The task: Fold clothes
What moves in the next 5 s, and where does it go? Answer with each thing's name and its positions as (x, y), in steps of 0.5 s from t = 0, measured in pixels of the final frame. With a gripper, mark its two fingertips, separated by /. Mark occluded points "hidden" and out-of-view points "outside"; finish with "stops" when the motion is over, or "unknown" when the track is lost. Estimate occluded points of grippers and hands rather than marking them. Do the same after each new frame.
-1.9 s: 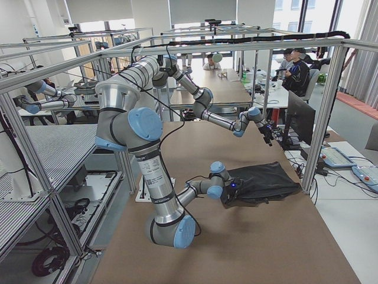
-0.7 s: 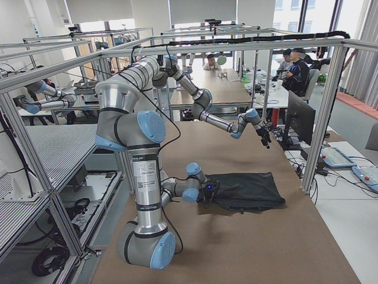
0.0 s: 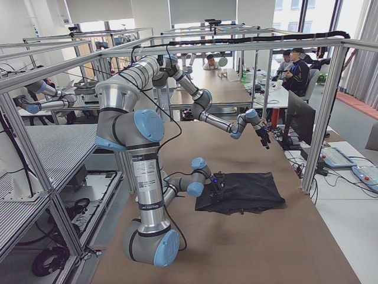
black garment: (243, 192) (243, 192) (243, 192) (243, 192) (243, 192) (243, 192) (242, 193) (240, 194) (239, 195) (236, 196) (234, 197)
left gripper: (217, 201)/(221, 199) (219, 200)/(222, 198) (220, 199)/(222, 198) (220, 199)/(223, 198) (220, 200)/(223, 198) (220, 200)/(223, 199) (218, 202)/(220, 201) (215, 204)/(217, 203) (213, 206)/(215, 205) (216, 205)/(219, 204) (223, 205)/(226, 203)

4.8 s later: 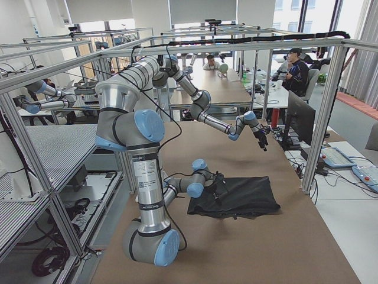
left gripper: (218, 205)/(221, 203) (228, 205)/(231, 203) (238, 205)/(241, 204) (248, 206)/(250, 204) (253, 206)/(255, 205) (256, 211)/(258, 209) (259, 210)/(262, 209) (265, 215)/(268, 213) (271, 221)/(274, 219) (268, 220)/(272, 219) (253, 210)/(257, 209)
right gripper: (264, 151)/(266, 150) (264, 151)/(266, 150) (264, 151)/(266, 151) (264, 151)/(266, 151) (264, 151)/(266, 151) (264, 152)/(266, 151) (264, 152)/(266, 151) (264, 152)/(266, 151) (264, 152)/(266, 151) (260, 153)/(262, 152) (249, 155)/(252, 154)

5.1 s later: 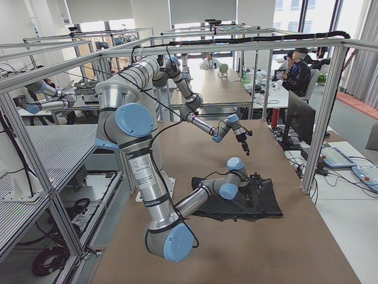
left gripper: (249, 208)/(253, 206) (233, 200)/(238, 199) (217, 193)/(223, 192) (217, 193)/(224, 192) (217, 193)/(224, 192) (217, 194)/(224, 193) (217, 194)/(223, 193) (209, 202)/(214, 202) (200, 211)/(204, 211) (195, 214)/(197, 214) (194, 210)/(196, 210)
right gripper: (247, 156)/(249, 154) (222, 160)/(224, 159) (199, 164)/(202, 163) (195, 168)/(198, 166) (192, 171)/(195, 170) (192, 171)/(195, 170) (193, 172)/(196, 170) (194, 174)/(197, 173) stops

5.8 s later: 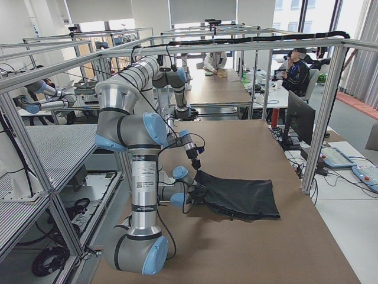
black garment: (236, 197) (230, 195) (229, 194) (233, 195) (236, 197) (240, 199) (242, 199) (242, 199) (242, 199) stops
left gripper: (192, 204)/(194, 204) (192, 197)/(194, 197) (196, 193)/(199, 193) (209, 196)/(212, 196) (220, 199)/(225, 199) (230, 202)/(237, 203) (232, 199)/(240, 200) (228, 198)/(236, 199) (229, 201)/(237, 201) (244, 203)/(252, 204) (260, 206)/(268, 206)
right gripper: (197, 171)/(199, 170) (202, 159)/(205, 158) (212, 151)/(214, 150) (227, 155)/(229, 154) (241, 163)/(243, 161) (254, 170)/(257, 168) (263, 172)/(266, 170) stops

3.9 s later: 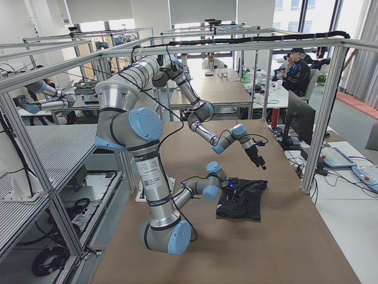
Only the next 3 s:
left gripper: (227, 201)/(234, 201) (242, 203)/(250, 204) (258, 206)/(266, 206) (271, 212)/(279, 212) (273, 242)/(278, 241) (273, 265)/(277, 263) outside
right gripper: (263, 170)/(266, 168) (262, 170)/(265, 168) (261, 170)/(264, 168) (259, 168)/(262, 166) (252, 160)/(255, 159) (245, 148)/(247, 147) (239, 123)/(242, 122)

